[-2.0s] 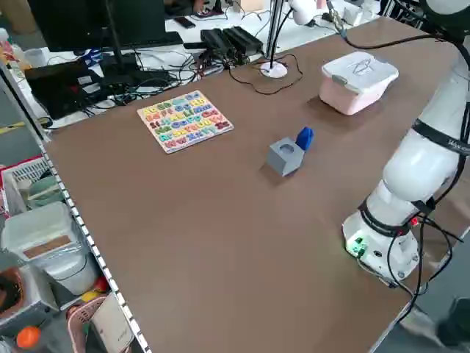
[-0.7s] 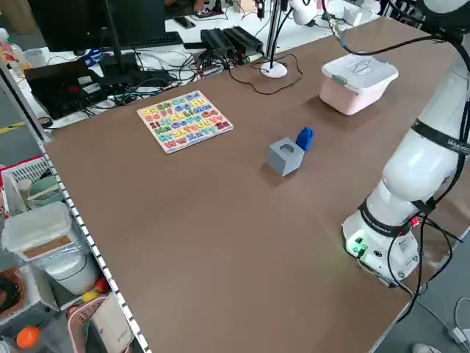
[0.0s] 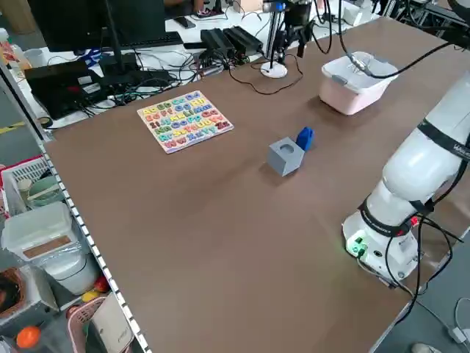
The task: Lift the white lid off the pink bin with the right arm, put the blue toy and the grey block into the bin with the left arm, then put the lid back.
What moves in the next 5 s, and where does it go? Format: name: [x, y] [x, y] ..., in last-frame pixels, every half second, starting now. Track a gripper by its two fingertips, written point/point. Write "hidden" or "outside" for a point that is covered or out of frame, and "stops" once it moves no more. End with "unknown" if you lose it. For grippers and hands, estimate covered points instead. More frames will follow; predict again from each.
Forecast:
white lid: [360, 71] [360, 71] [360, 71] [360, 71] [360, 71] [361, 70] [363, 69] [373, 51] [383, 32] [387, 26] [391, 19]
blue toy: [304, 139] [304, 139] [304, 139] [304, 139] [304, 139] [302, 128] [295, 100] [311, 69] [328, 37] hidden hidden
left gripper: [281, 61]/[300, 57] [288, 88]/[306, 82] [296, 116]/[313, 108] [300, 130]/[313, 123] [300, 136]/[310, 130] [298, 128]/[306, 123] [292, 98]/[300, 93] [310, 66]/[317, 62] [328, 35]/[333, 31] [335, 42]/[340, 36] [342, 49]/[347, 41]
right gripper: outside outside [355, 54]/[375, 59] [357, 56]/[373, 61] [359, 60]/[369, 64] [362, 62]/[367, 64] [364, 60]/[368, 62] [375, 42]/[379, 43] [386, 24]/[389, 25] outside outside

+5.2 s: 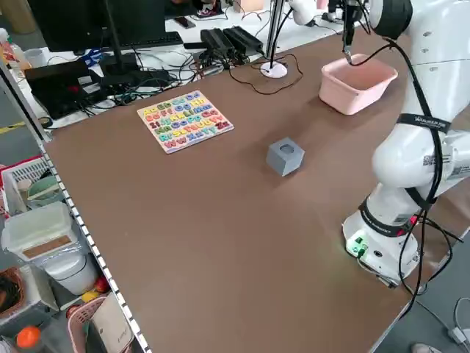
grey block: [286, 156] [286, 156] [286, 156] [286, 156] [286, 156] [286, 156] [286, 156] [280, 138] [286, 115] [312, 88] [337, 60]
left gripper: [345, 51]/[350, 43] [313, 57]/[321, 48] [282, 63]/[292, 53] [277, 92]/[288, 82] [279, 128]/[291, 117] [284, 141]/[292, 134] [289, 150]/[293, 146] [283, 131]/[287, 127] [289, 108]/[293, 104] [315, 80]/[318, 76] [340, 52]/[344, 49]

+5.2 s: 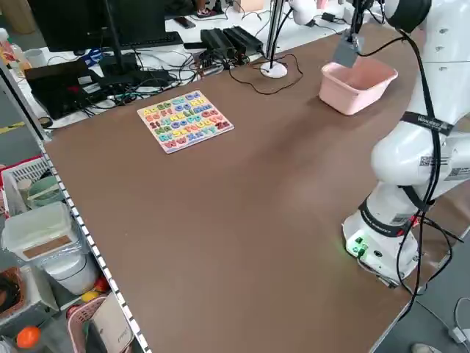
white lid: [394, 15] [394, 15] [392, 16] [383, 19] [374, 31] [365, 49] [360, 64] [358, 69] stops
grey block: [347, 49] [350, 71] [353, 88] [354, 88] [354, 88] [354, 88] hidden hidden hidden hidden hidden
left gripper: [350, 41]/[354, 37] [349, 45]/[355, 39] [341, 46]/[348, 37] [304, 30]/[309, 22] outside outside outside outside outside outside outside
right gripper: outside outside outside [381, 11]/[385, 12] [376, 22]/[380, 24] [367, 40]/[371, 42] [362, 55]/[365, 56] [361, 60]/[364, 61] stops

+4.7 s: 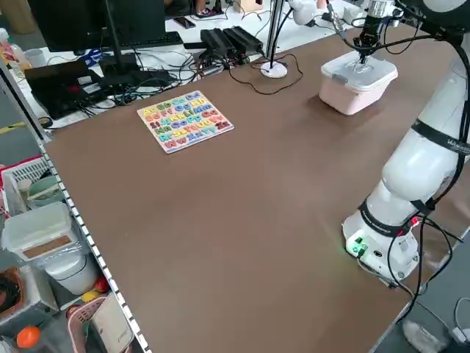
right gripper: [361, 63]/[365, 64] [362, 63]/[365, 64] [362, 63]/[367, 65] [360, 63]/[369, 66] [359, 63]/[372, 68] [360, 58]/[375, 63] [362, 44]/[380, 49] [365, 30]/[385, 35] [367, 21]/[388, 27] outside outside

